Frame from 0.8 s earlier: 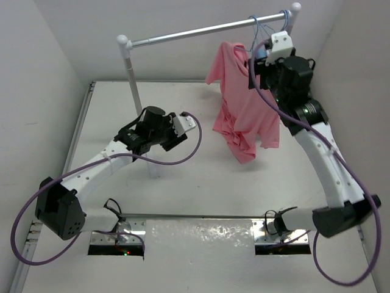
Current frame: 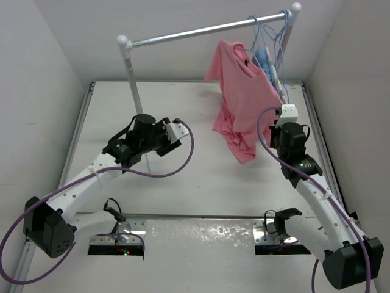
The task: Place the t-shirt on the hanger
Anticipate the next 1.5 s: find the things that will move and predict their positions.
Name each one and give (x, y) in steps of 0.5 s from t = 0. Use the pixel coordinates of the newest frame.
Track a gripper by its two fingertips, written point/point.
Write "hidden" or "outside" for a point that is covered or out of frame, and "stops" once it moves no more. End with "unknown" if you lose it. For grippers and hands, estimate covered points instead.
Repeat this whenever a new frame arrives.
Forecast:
robot's left gripper: (169, 132)/(175, 143) (168, 135)/(174, 146) (169, 138)/(174, 149) (156, 158)/(162, 167)
robot's right gripper: (276, 130)/(276, 130) (276, 136)/(277, 136) (270, 141)/(294, 144) (265, 177)/(285, 185)

